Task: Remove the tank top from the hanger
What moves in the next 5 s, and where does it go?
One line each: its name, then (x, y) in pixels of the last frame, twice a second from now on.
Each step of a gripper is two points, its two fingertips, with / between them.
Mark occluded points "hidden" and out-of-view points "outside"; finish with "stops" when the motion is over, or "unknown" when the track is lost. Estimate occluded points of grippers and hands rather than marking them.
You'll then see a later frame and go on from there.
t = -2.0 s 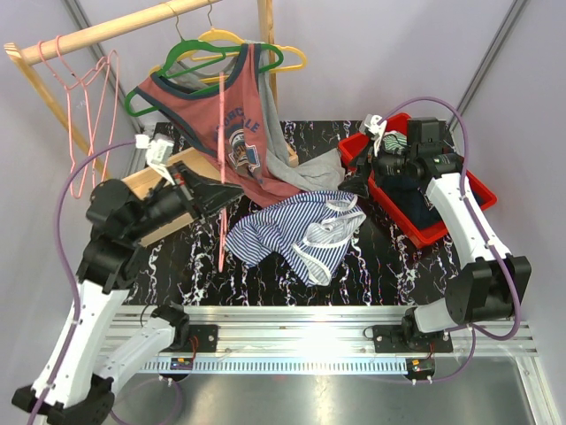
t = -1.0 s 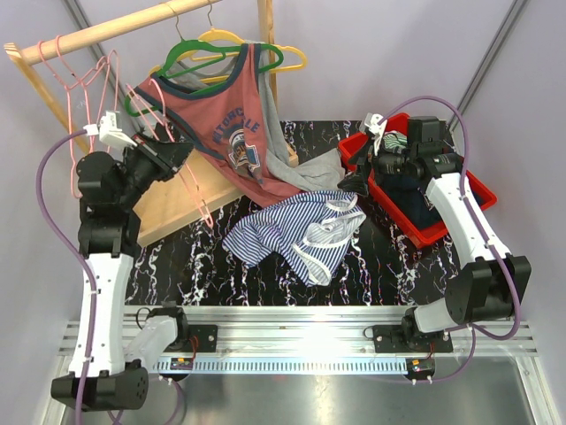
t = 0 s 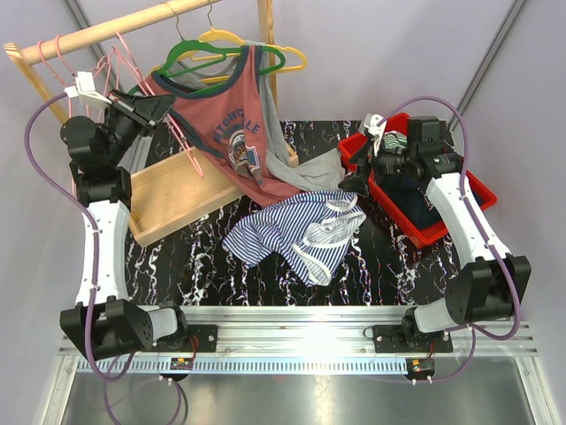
pink hanger: (152, 103) (135, 86) (131, 80) (131, 79) (132, 79) (130, 89) (120, 95) (112, 97) stops
robot's left gripper: (173, 94)/(173, 94) (154, 77)/(154, 77) (149, 68)/(149, 68) (145, 71)/(145, 70) (144, 72)/(143, 70) (142, 85)/(140, 77) (140, 102)/(138, 79) (120, 131)/(133, 104) (118, 139)/(144, 121) (125, 164)/(164, 165) (145, 175)/(180, 181)
robot's right gripper: (339, 184)/(348, 161) (339, 184)/(348, 161) (339, 184)/(348, 161) (339, 183)/(348, 160) (339, 182)/(348, 159) (338, 182)/(348, 159) (339, 182)/(348, 158) (338, 182)/(346, 158) (334, 197)/(336, 170) (317, 245)/(304, 219) (310, 254)/(303, 238)

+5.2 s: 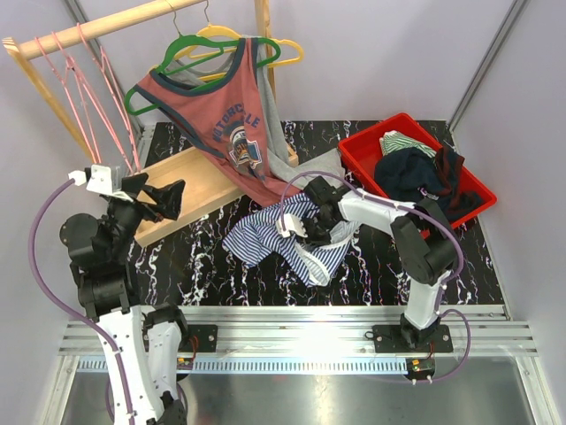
pink hanger: (111, 100) (111, 99) (113, 97) (116, 97) stops
blue and white striped tank top: (297, 234) (294, 208) (392, 125) (439, 134) (408, 161) (409, 165) (412, 168) (413, 169) (413, 169) (415, 169) (417, 165)
robot's left gripper: (148, 173)/(182, 179) (146, 158)/(178, 163) (130, 137)/(163, 138) (130, 130)/(162, 131) (127, 126)/(161, 129) (134, 121)/(166, 124) (140, 107)/(172, 112) (147, 108)/(178, 111) (162, 96)/(189, 97) (173, 78)/(199, 63) (183, 85)/(209, 72)
robot's right gripper: (309, 249)/(309, 249) (344, 154)/(344, 154) (445, 6)/(445, 6) (457, 13)/(457, 13) (409, 126)/(409, 126) (402, 181)/(408, 179) (404, 166)/(428, 156) (372, 158)/(375, 157) (382, 177)/(383, 177) (380, 159)/(396, 155) (350, 119)/(358, 93)

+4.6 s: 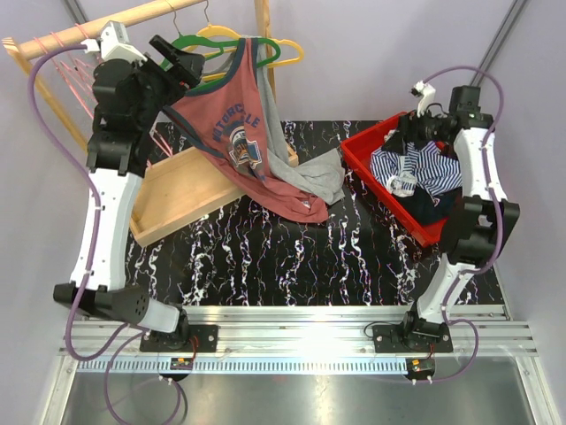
robot's left gripper: (177, 75)/(201, 56) (176, 102)/(205, 96) (144, 152)/(179, 156) (143, 161)/(179, 162) (144, 161)/(179, 162) (147, 158)/(182, 159) (147, 157)/(182, 158) (148, 157)/(183, 158) (148, 157)/(183, 158) (149, 157)/(183, 158) (153, 155)/(187, 155)
robot's right gripper: (382, 148)/(397, 140) (330, 98)/(336, 69) (278, 85)/(286, 59) (272, 74)/(284, 51) (268, 82)/(281, 62) (261, 77)/(274, 55) (261, 83)/(270, 66) (256, 78)/(265, 61) (260, 68)/(272, 53) (261, 62)/(275, 48) (261, 68)/(274, 54)

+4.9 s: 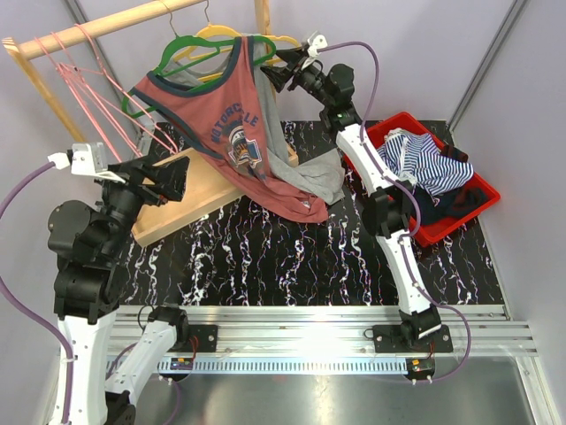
red printed tank top: (231, 136) (230, 136) (229, 138) (228, 140) (217, 144) (217, 143) (217, 143) (217, 143) (217, 141) (189, 159) (193, 159)
green hanger: (194, 65) (193, 65) (189, 66) (185, 67) (175, 74) (178, 72) (178, 71) (176, 73) (176, 71) (167, 81) (166, 78)
robot's left gripper: (153, 155)/(187, 155) (155, 154)/(188, 154) (154, 154)/(187, 154) (153, 153)/(186, 153) (150, 154)/(184, 155) (149, 154)/(185, 157) (147, 157)/(183, 160) (146, 158)/(182, 162) (138, 162)/(176, 168) (135, 163)/(174, 170) (129, 169)/(169, 177)
robot's right gripper: (261, 68)/(275, 54) (258, 66)/(271, 49) (255, 83)/(262, 69) (246, 74)/(253, 58) (232, 96)/(236, 81) (222, 114)/(224, 95) (242, 97)/(252, 79) (224, 121)/(228, 116) (216, 102)/(216, 102) (184, 136)/(185, 135) (242, 166)/(242, 132)

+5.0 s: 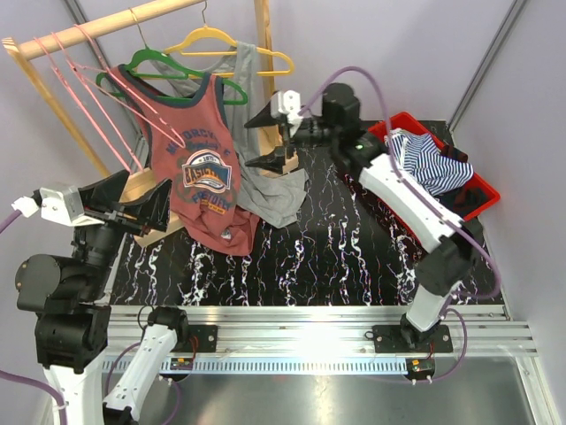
red printed tank top: (194, 159) (193, 159) (192, 158) (192, 158) (192, 158) (192, 158) (194, 157) (204, 152) (210, 147) (215, 144) (214, 149)
green hanger: (166, 78) (164, 77) (162, 77) (162, 77) (162, 77) (162, 77) (164, 74) (180, 69) (190, 61) (196, 55) (189, 61)
robot's left gripper: (129, 170)/(169, 177) (133, 174)/(172, 180) (132, 174)/(171, 181) (136, 176)/(174, 182) (136, 175)/(174, 181) (139, 173)/(176, 178) (138, 173)/(175, 178) (136, 175)/(173, 180) (136, 175)/(172, 180) (138, 170)/(174, 175) (133, 146)/(161, 142)
robot's right gripper: (245, 163)/(244, 127) (221, 90)/(234, 57) (223, 105)/(237, 78) (233, 113)/(242, 84) (226, 88)/(238, 57) (231, 88)/(233, 83) (229, 87)/(230, 86) (233, 63)/(234, 62) (237, 47)/(238, 46) (235, 36)/(235, 36) (232, 61)/(232, 61)

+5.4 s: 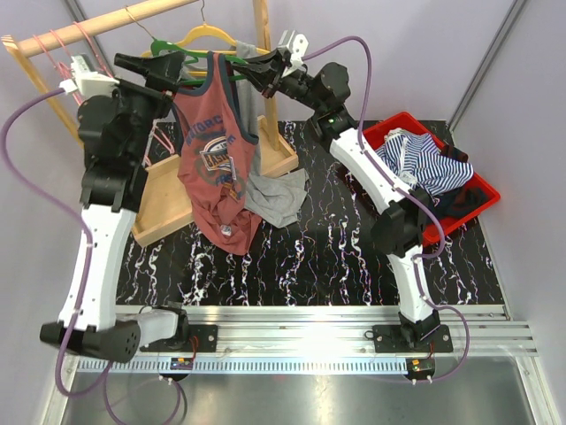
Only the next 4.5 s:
red printed tank top: (212, 154) (212, 155) (212, 155) (212, 156) (212, 156) (211, 157) (210, 160) (210, 166) stops
green hanger: (181, 67) (180, 68) (180, 68) (180, 69) (180, 69) (180, 68) (183, 74) (181, 87) (186, 102) (193, 116)
robot's left gripper: (170, 77)/(179, 52) (165, 56)/(166, 28) (169, 56)/(171, 29) (181, 53)/(182, 34) (181, 43)/(183, 30) (184, 45)/(186, 35) (189, 52)/(191, 43) (189, 68)/(192, 60) (192, 90)/(195, 82) (200, 110)/(201, 109)
robot's right gripper: (233, 64)/(233, 64) (232, 70)/(233, 69) (233, 70)/(233, 70) (233, 72)/(233, 72) (234, 71)/(234, 71) (237, 73)/(237, 73) (243, 90)/(243, 89) (242, 112)/(242, 111) (235, 138)/(235, 138) (235, 162)/(235, 161)

